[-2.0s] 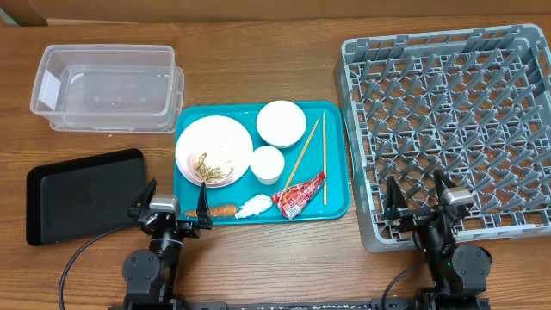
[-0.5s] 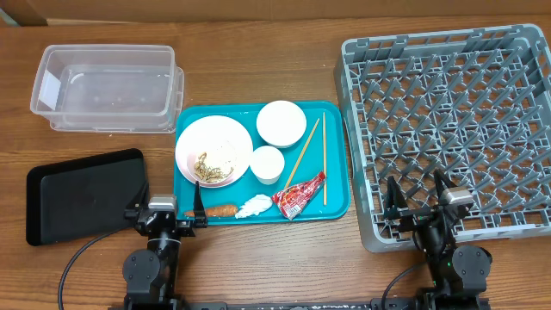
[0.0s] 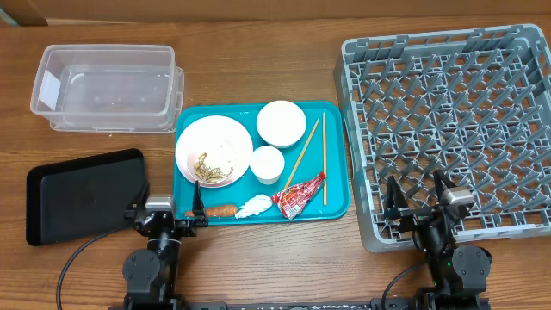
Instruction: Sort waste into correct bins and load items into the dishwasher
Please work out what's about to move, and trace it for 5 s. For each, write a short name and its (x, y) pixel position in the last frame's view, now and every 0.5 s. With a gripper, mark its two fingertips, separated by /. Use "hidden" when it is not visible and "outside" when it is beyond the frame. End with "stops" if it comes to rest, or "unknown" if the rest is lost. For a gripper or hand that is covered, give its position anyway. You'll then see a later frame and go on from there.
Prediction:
white cup: (267, 164) (267, 164) (267, 164) (267, 164) (267, 164) (274, 159) (299, 132) (320, 119) (327, 123) (331, 125) (353, 117)
robot's left gripper: (150, 182)/(196, 182) (147, 187)/(194, 184) (163, 187)/(208, 186) (181, 156)/(222, 151) (229, 156)/(260, 156) (257, 162)/(258, 162) (274, 109)/(274, 109) (306, 117)/(306, 117) (318, 125)/(318, 125) (318, 124)/(318, 124) (309, 123)/(316, 120)
robot's right gripper: (392, 177)/(435, 171) (403, 171)/(446, 171) (403, 148)/(448, 155) (395, 142)/(438, 149) (394, 146)/(437, 154) (393, 149)/(435, 157) (390, 115)/(425, 117) (343, 143)/(349, 118) (333, 149)/(335, 124) (333, 142)/(337, 121) (333, 129)/(342, 116)

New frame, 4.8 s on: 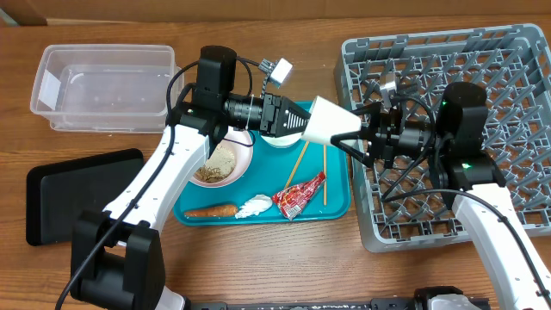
white cup: (331, 122) (386, 108) (467, 143) (518, 178) (513, 176) stops
robot's left gripper: (316, 124)/(319, 123) (269, 138)/(290, 130) (214, 132)/(246, 125) (209, 134)/(242, 127) (209, 129)/(245, 121) (193, 137)/(235, 128) (160, 158)/(201, 142) (160, 158)/(201, 142) (160, 158)/(201, 142) (160, 158)/(201, 141) (164, 158)/(205, 141)
robot's right gripper: (332, 137)/(337, 119) (364, 123)/(383, 125) (514, 148)/(539, 170) (516, 169)/(541, 193) (495, 128)/(520, 159) (360, 82)/(394, 82) (294, 114)/(321, 111) (306, 125)/(306, 125) (403, 46)/(403, 46) outside outside

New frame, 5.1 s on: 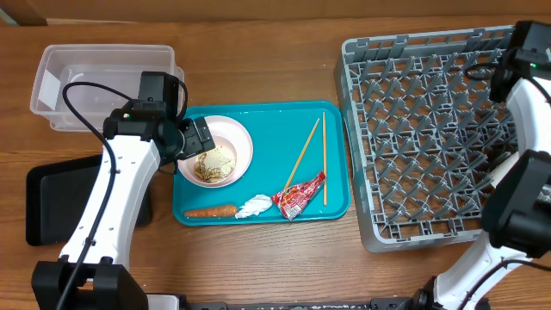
white bowl: hidden hidden (542, 79) (505, 79) hidden (496, 82) stops
red wrapper: (298, 195) (298, 195) (298, 195) (298, 195) (298, 195) (298, 195) (298, 195) (298, 195) (293, 182) (198, 93) (148, 93)
robot's left gripper: (164, 158)/(205, 141) (165, 159)/(205, 142) (166, 159)/(207, 142) (166, 159)/(207, 142) (166, 159)/(207, 142) (168, 159)/(208, 142) (234, 153)/(276, 161) (284, 177)/(311, 197) (288, 188)/(288, 188) (192, 76)/(192, 76) (114, 94)/(143, 80)
robot's right gripper: outside outside (542, 95)/(548, 98) (484, 101)/(513, 108) (382, 77)/(417, 83) (301, 142)/(335, 138) (369, 114)/(411, 122) (448, 114)/(491, 138) stops

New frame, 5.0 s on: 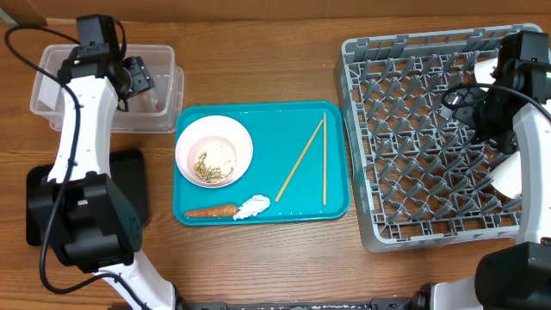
crumpled white napkin: (252, 207) (252, 207) (252, 207) (251, 208) (246, 198) hidden (133, 96) hidden hidden hidden hidden
wooden chopstick: (299, 160) (299, 160) (299, 160) (299, 160) (299, 160) (299, 160) (299, 160) (299, 160) (299, 160) (301, 158) (316, 143)
robot's left gripper: (114, 94)/(143, 80) (193, 152)/(231, 135) (242, 202)/(277, 194) (239, 206)/(269, 202) (253, 201)/(253, 201) (204, 96)/(204, 96) (111, 74)/(120, 67) (116, 142)/(152, 120) (120, 146)/(156, 123) stops
robot's right gripper: (447, 116)/(491, 140) (447, 116)/(491, 140) (447, 118)/(491, 141) (447, 118)/(491, 142) (447, 118)/(491, 142) (447, 118)/(491, 142) (447, 119)/(491, 142) (396, 95)/(438, 108) (294, 139)/(330, 143) (280, 169)/(310, 171) (295, 174)/(305, 175)

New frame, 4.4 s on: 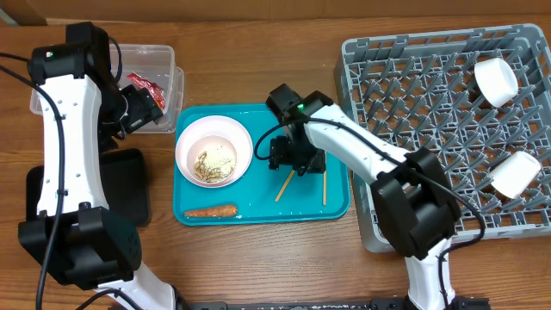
wooden chopstick: (299, 160) (314, 145) (329, 130) (344, 119) (370, 152) hidden hidden hidden hidden hidden hidden
wooden chopstick: (325, 158) (325, 158) (325, 158) (325, 158) (325, 158) (325, 158) (325, 158) (324, 159) (315, 160) (342, 138) (385, 109)
robot's right gripper: (280, 167)/(310, 170) (293, 173)/(305, 174) (304, 172)/(305, 172) (360, 125)/(360, 125) (374, 155)/(386, 152) (329, 109)/(351, 103) (319, 165)/(343, 161) (319, 172)/(340, 169) (317, 179)/(321, 178) (335, 155)/(335, 155) (389, 138)/(389, 138)

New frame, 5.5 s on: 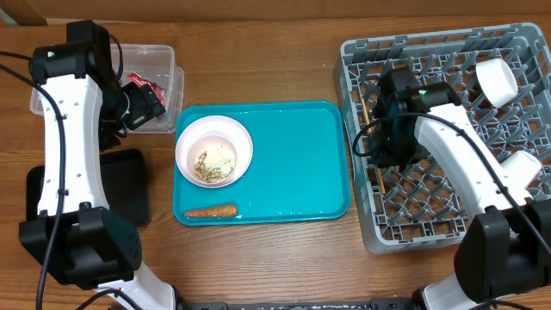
pale pink bowl: (213, 159) (213, 159) (213, 159) (213, 157) (210, 154) (181, 149) (132, 152) (120, 167) (114, 171) (113, 166) (116, 161)
food scraps: (214, 164) (214, 164) (214, 164) (214, 162) (211, 159) (182, 154) (129, 158) (115, 182) (112, 200) stops
robot's left gripper: (123, 142)/(160, 118) (169, 124)/(208, 107) (221, 142)/(255, 132) (234, 150)/(243, 147) (233, 156)/(233, 156) (207, 140)/(207, 140) (141, 133)/(141, 133) (131, 161)/(131, 161) (115, 165)/(115, 165) (112, 160)/(112, 160) (107, 154)/(107, 154)
robot's right gripper: (381, 163)/(394, 161) (417, 122)/(440, 124) (422, 123)/(444, 126) (422, 123)/(444, 126) (422, 123)/(444, 126) (422, 124)/(444, 127) (422, 124)/(444, 127) (423, 124)/(445, 127) (423, 126)/(445, 129) (423, 130)/(445, 133) (423, 132)/(445, 135)

